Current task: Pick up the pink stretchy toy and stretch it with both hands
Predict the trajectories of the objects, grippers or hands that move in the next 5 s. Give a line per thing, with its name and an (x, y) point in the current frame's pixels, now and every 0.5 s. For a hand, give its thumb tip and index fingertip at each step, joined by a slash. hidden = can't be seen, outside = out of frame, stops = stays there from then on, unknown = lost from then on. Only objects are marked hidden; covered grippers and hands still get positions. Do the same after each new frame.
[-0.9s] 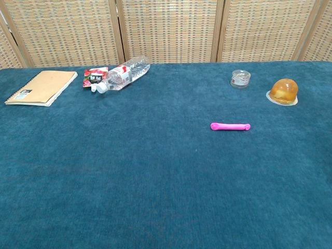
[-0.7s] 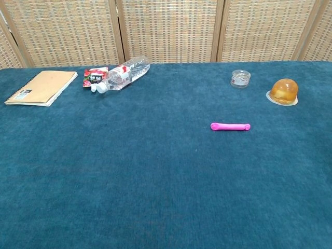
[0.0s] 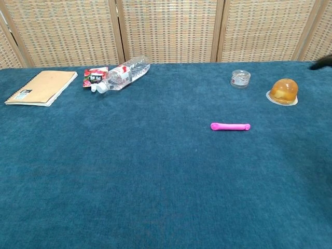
pink stretchy toy: (230, 127) (230, 127) (230, 127) (230, 127) (231, 127) (230, 128) (224, 122) (203, 111) (177, 98) (167, 95) (165, 98)
left robot hand: outside outside outside outside outside outside outside (0, 78)/(7, 36) (56, 85)/(70, 48) (122, 93)/(135, 63) (144, 94)/(150, 75)
right robot hand: (331, 101)/(310, 68) (263, 122)/(247, 94) (240, 130)/(232, 115) (237, 131)/(232, 120) (234, 131)/(232, 124) (232, 131)/(231, 125) (226, 124)/(225, 119) (206, 113)/(206, 108) (181, 100)/(181, 96) (170, 97)/(171, 93) (167, 101)/(169, 96)

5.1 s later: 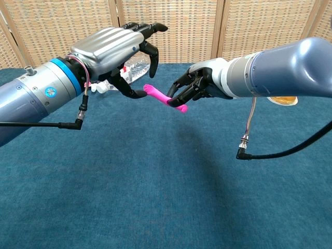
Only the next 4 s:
pink stretchy toy: (165, 99) (164, 100) (164, 100) (165, 101) (164, 96) (157, 92) (140, 81) (126, 68) (275, 88)
left robot hand: (146, 94)/(151, 77) (153, 99)/(155, 88) (156, 99)/(156, 91) (157, 100)/(155, 92) (148, 94)/(144, 87) (123, 90)/(118, 82) (71, 76)/(65, 68) outside outside
right robot hand: (167, 102)/(169, 97) (166, 104)/(168, 98) (167, 104)/(169, 99) (168, 105)/(170, 100) (178, 101)/(179, 97) (194, 98)/(195, 94) (216, 91)/(216, 87) (254, 84)/(254, 81) (311, 87)/(311, 83)

